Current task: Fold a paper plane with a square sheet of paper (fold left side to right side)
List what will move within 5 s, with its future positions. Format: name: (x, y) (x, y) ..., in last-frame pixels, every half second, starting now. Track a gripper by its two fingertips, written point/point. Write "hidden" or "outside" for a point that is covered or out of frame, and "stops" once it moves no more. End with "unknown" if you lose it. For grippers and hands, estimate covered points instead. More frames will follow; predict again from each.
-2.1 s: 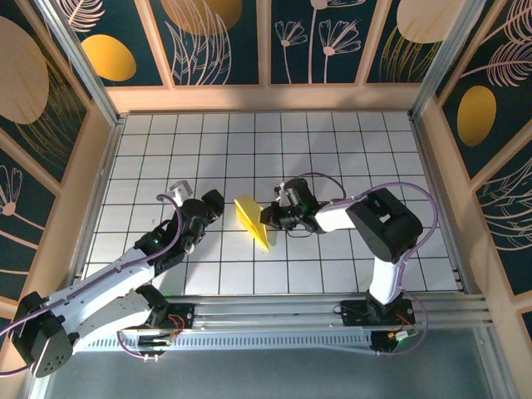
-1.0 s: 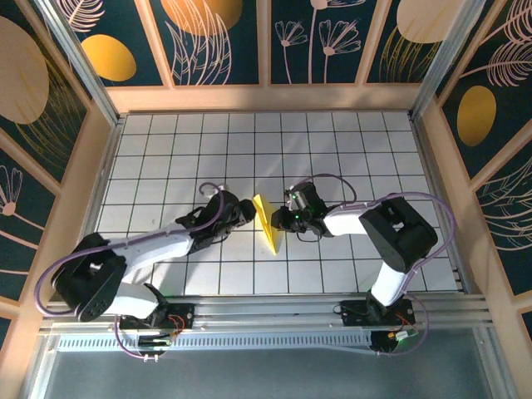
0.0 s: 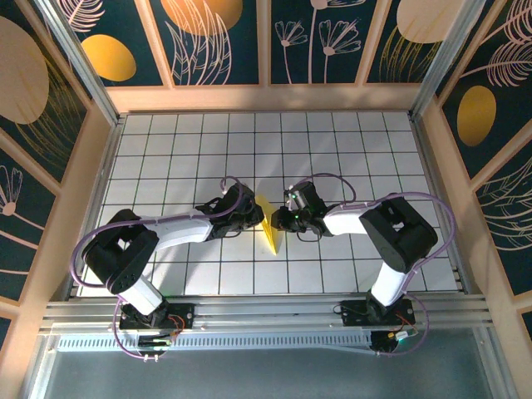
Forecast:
yellow paper plane: (267, 219) (270, 219) (274, 219) (279, 219) (281, 220) (281, 220) (280, 222) (280, 222) (279, 217) (276, 195) (274, 176)
robot's left gripper: (256, 216)/(260, 214) (258, 214)/(258, 214) (264, 214)/(264, 214) (270, 213)/(270, 213) (271, 212)/(271, 212) (271, 214)/(271, 214) (269, 217)/(269, 217) (269, 217)/(269, 217) (262, 214)/(269, 210) (217, 201)/(236, 192) (171, 214)/(196, 202)
robot's right gripper: (272, 222)/(275, 223) (279, 221)/(283, 222) (286, 215)/(296, 217) (279, 222)/(293, 224) (273, 232)/(289, 233) (282, 229)/(288, 230) (282, 232)/(287, 232) (281, 232)/(284, 232) (282, 230)/(282, 230) (279, 199)/(279, 199) (272, 182)/(272, 182)

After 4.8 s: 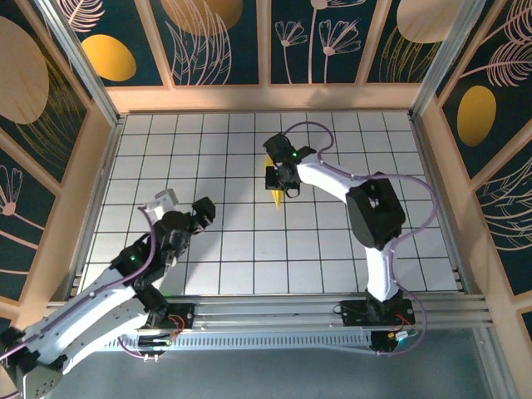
robot's left gripper: (182, 212)/(206, 200) (164, 216)/(190, 205) (163, 218)/(191, 207) (166, 218)/(194, 207) (166, 217)/(194, 206) (167, 216)/(195, 206) (168, 216)/(196, 205) (169, 216)/(197, 206) (170, 214)/(198, 204) (171, 215)/(199, 204) (174, 210)/(202, 201)
robot's right gripper: (276, 185)/(276, 185) (267, 177)/(267, 177) (272, 179)/(272, 179) (270, 179)/(273, 179) (270, 180)/(274, 180) (270, 180)/(275, 180) (268, 181)/(275, 181) (268, 181)/(277, 181) (269, 179)/(277, 179) (269, 180)/(278, 180) (265, 175)/(280, 175)

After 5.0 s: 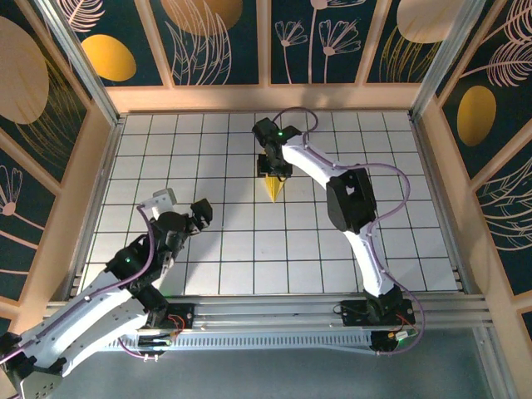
robot's left gripper: (174, 210)/(202, 201) (167, 199)/(197, 189) (157, 191)/(185, 176) (155, 192)/(181, 178) (152, 191)/(179, 177) (147, 192)/(174, 178) (130, 204)/(159, 190) (128, 206)/(158, 194) (136, 193)/(167, 185) (137, 190)/(167, 183) (134, 185)/(163, 177)
robot's right gripper: (265, 175)/(280, 175) (272, 159)/(293, 159) (334, 162)/(363, 170) (364, 182)/(390, 192) (360, 181)/(386, 187) (350, 186)/(378, 186) (358, 178)/(385, 180) stops

